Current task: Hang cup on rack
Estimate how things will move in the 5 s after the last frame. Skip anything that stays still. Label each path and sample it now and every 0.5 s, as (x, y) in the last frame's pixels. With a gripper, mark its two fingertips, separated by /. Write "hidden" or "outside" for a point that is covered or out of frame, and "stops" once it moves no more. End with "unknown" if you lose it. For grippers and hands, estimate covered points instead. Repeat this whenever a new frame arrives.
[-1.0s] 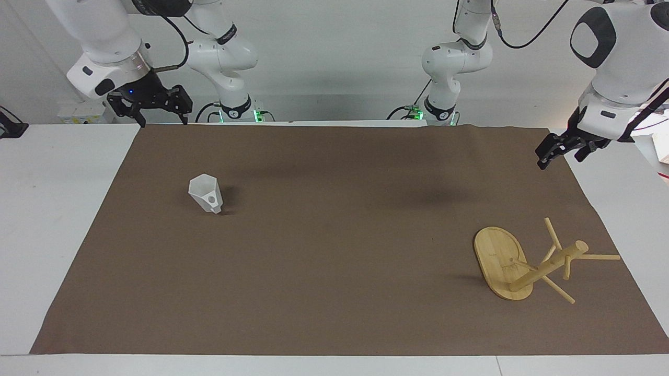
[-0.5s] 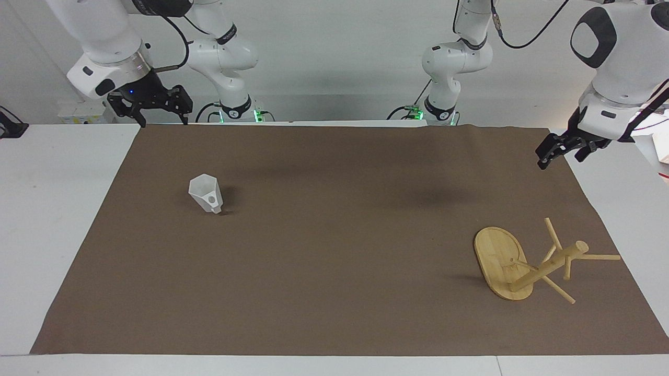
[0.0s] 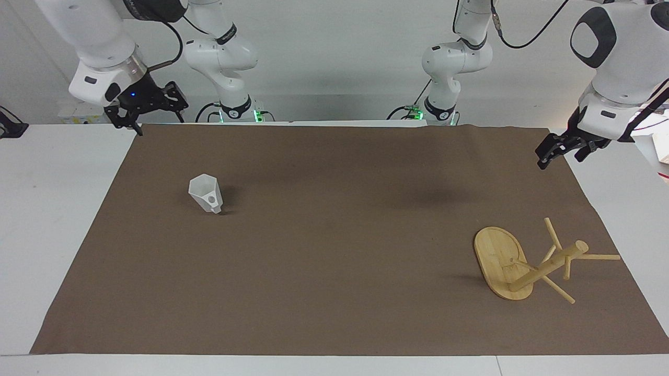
white faceted cup: (206, 193) (206, 193) (206, 193) (206, 193) (206, 193) (207, 192) (209, 188) (211, 189) (240, 200) (282, 211) (310, 213)
robot's left gripper: (544, 166)/(579, 158) (544, 166)/(579, 158) (544, 166)/(579, 158) (544, 166)/(579, 158) (544, 166)/(579, 158) (544, 166)/(579, 158) (530, 170)/(562, 164) (470, 174)/(503, 168) (391, 176)/(422, 171) (332, 188)/(363, 183) (315, 203)/(343, 196)
robot's right gripper: (141, 133)/(178, 121) (112, 178)/(137, 151) (137, 213)/(145, 185) (191, 215)/(192, 192) (206, 212)/(204, 190) (212, 203)/(210, 182) (219, 202)/(217, 180) (223, 202)/(221, 185) (254, 216)/(253, 196) (295, 228)/(295, 206) (317, 227)/(319, 206)

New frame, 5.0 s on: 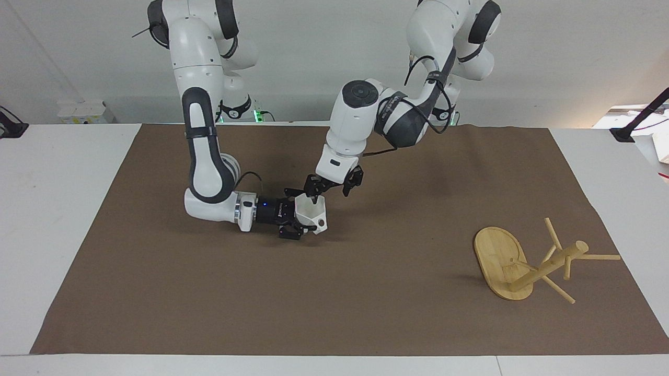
white faceted cup: (310, 213) (321, 213) (324, 218) (339, 226) (409, 239) (464, 252) (483, 254) (498, 255) (508, 259) (515, 268) (514, 274)
robot's left gripper: (315, 203)/(343, 196) (320, 209)/(330, 206) (325, 210)/(330, 209) (347, 222)/(350, 221) (406, 231)/(410, 229) (471, 246)/(474, 245) (492, 248)/(494, 247) (507, 249)/(510, 247) (521, 249)/(528, 245) (522, 244)/(544, 233) (548, 189)/(575, 180)
robot's right gripper: (317, 227)/(319, 206) (325, 227)/(327, 205) (325, 230)/(328, 207) (313, 235)/(318, 207) (249, 231)/(254, 202) (168, 173)/(186, 144) (137, 118)/(171, 100) (146, 117)/(184, 113) (128, 117)/(168, 116) (130, 117)/(170, 116) (133, 117)/(173, 116)

